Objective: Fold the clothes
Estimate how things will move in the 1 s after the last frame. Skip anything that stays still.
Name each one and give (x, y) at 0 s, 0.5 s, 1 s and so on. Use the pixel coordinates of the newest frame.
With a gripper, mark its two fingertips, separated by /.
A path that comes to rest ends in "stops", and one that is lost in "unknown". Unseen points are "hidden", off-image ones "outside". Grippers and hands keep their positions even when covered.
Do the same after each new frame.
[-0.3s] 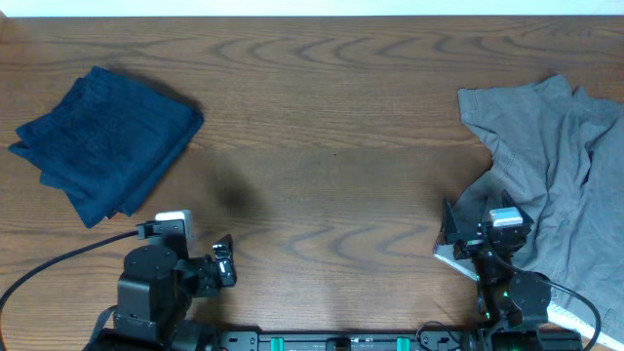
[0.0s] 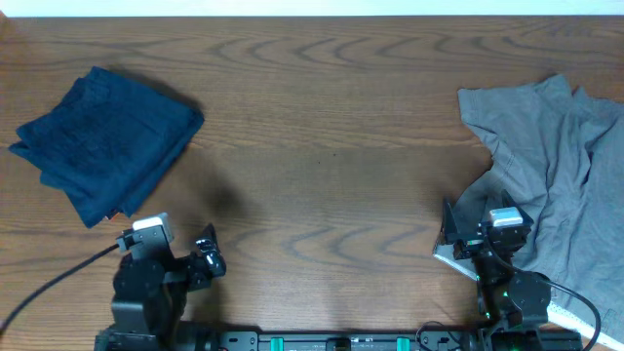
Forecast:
robot's left gripper: (165, 236)/(218, 225) (168, 208)/(217, 199) (162, 205)/(211, 196)

